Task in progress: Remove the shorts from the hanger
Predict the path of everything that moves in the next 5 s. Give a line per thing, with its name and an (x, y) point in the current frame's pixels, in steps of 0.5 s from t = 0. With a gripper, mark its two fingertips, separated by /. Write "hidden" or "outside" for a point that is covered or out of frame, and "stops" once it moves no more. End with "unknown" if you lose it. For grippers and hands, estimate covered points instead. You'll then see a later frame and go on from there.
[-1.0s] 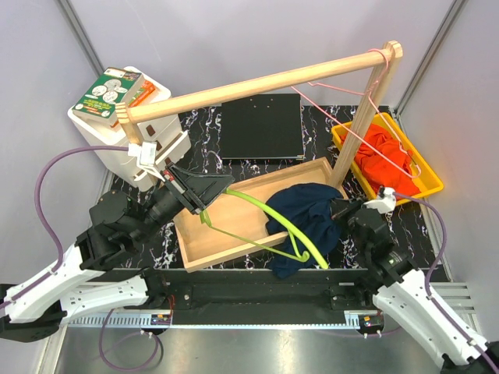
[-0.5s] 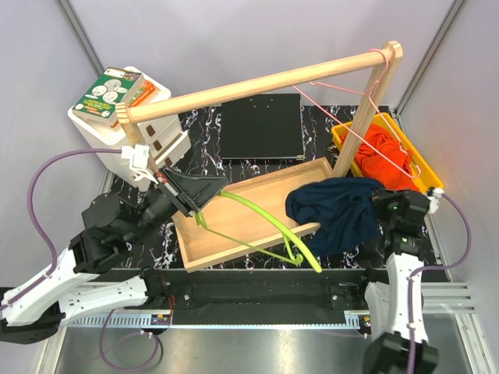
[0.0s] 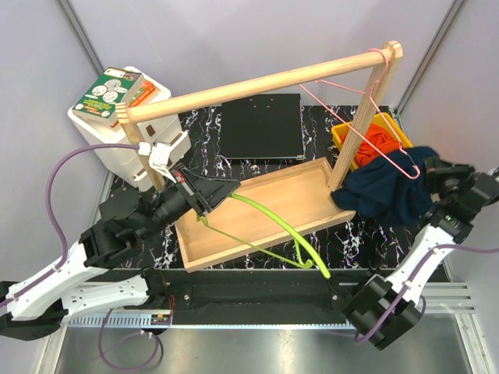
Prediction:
navy blue shorts: (388, 188) (427, 141) (399, 135) (389, 145) stops
lime green hanger: (265, 231) (271, 229) (273, 231) (274, 232) (271, 229) (268, 225) (269, 226) (268, 232) (286, 229) (305, 226) (321, 192)
robot's left gripper: (238, 180)/(238, 180) (246, 178)/(246, 178) (251, 180)/(251, 180) (253, 182)/(253, 182) (240, 183)/(240, 183) (242, 180)/(242, 180) (248, 179)/(248, 179) (262, 193)/(262, 193) (284, 187)/(284, 187) (300, 184)/(301, 185) (254, 174)/(271, 192)
robot's right gripper: (425, 157)/(425, 157) (458, 106)/(458, 107) (407, 110)/(407, 110) (410, 106)/(424, 129) (382, 178)/(392, 204) (336, 207)/(346, 229) (313, 239)/(324, 253) (323, 248)/(336, 243) (329, 269)/(336, 259) (337, 257)/(338, 257) (356, 238)/(357, 237)

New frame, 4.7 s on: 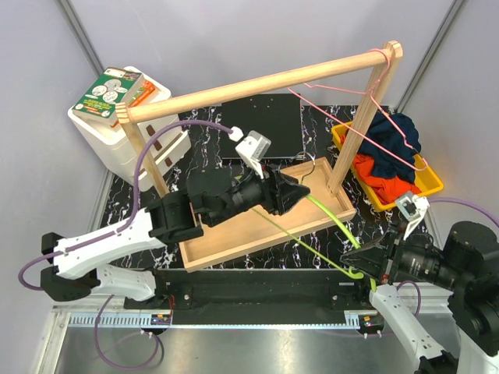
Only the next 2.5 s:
lime green hanger: (313, 222) (325, 175) (330, 136) (327, 127) (328, 128) (327, 131)
robot's left gripper: (296, 180)/(308, 188) (243, 177)/(257, 196) (246, 192)/(259, 209) (250, 198)/(263, 217) (255, 202)/(269, 221) (255, 209)/(270, 228)
robot's right gripper: (343, 254)/(344, 253) (364, 227)/(365, 226) (353, 168)/(354, 168) (348, 163)/(350, 164) (340, 189)/(363, 190) (343, 240)/(364, 246)

